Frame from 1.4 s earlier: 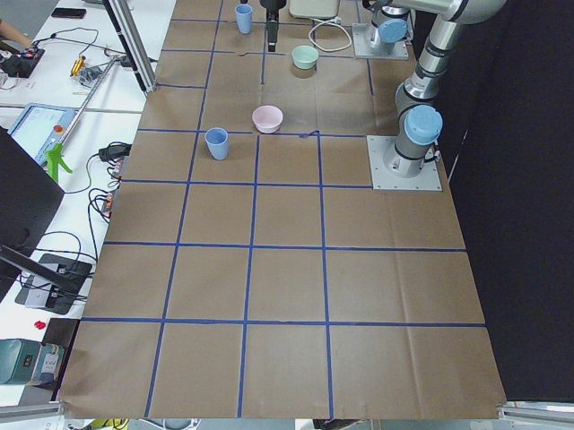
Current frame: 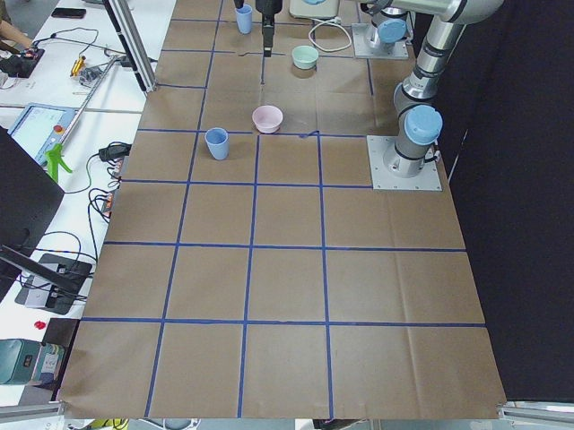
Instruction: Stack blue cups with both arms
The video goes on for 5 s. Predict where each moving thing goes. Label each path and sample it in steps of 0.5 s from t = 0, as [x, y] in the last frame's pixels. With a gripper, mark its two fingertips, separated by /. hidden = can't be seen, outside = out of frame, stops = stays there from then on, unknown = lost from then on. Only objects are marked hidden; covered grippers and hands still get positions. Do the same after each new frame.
blue cup: [217, 143] [217, 143] [217, 143] [217, 143] [217, 143] [217, 137] [216, 125] [217, 113] [219, 99] [221, 86] [222, 77]
blue cup: [244, 19] hidden hidden hidden [244, 19] [243, 15] [241, 8] [240, 4] hidden hidden hidden
right gripper: [267, 57]/[267, 53] [245, 87]/[245, 81] [227, 111]/[227, 105] [222, 123]/[222, 116] [218, 134]/[218, 128] [216, 133]/[216, 127] [217, 119]/[217, 115] [218, 105]/[218, 102] [221, 91]/[221, 87] [224, 77]/[224, 73] [232, 65]/[232, 60]

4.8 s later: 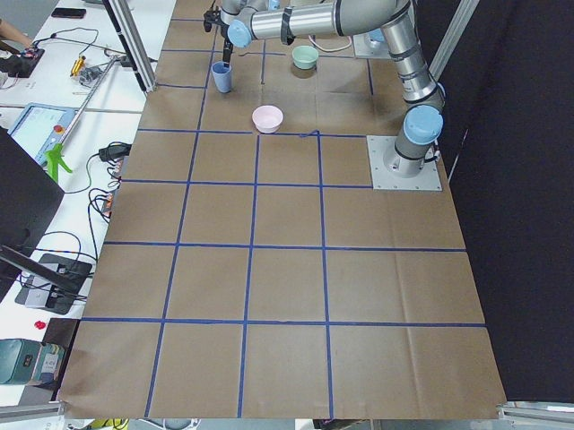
blue cup: hidden hidden [222, 8] [222, 23] [222, 41] [222, 52] [222, 59] [222, 61] [221, 63] stops
left gripper: outside outside outside [225, 25]/[225, 22] [225, 32]/[225, 29] [225, 43]/[225, 41] [225, 50]/[225, 47] [224, 45]/[224, 43] [222, 33]/[222, 30] [221, 21]/[221, 18] outside
right gripper: [226, 68]/[226, 64] [243, 59]/[243, 54] [260, 49]/[260, 45] [269, 51]/[269, 47] [271, 56]/[271, 52] stops

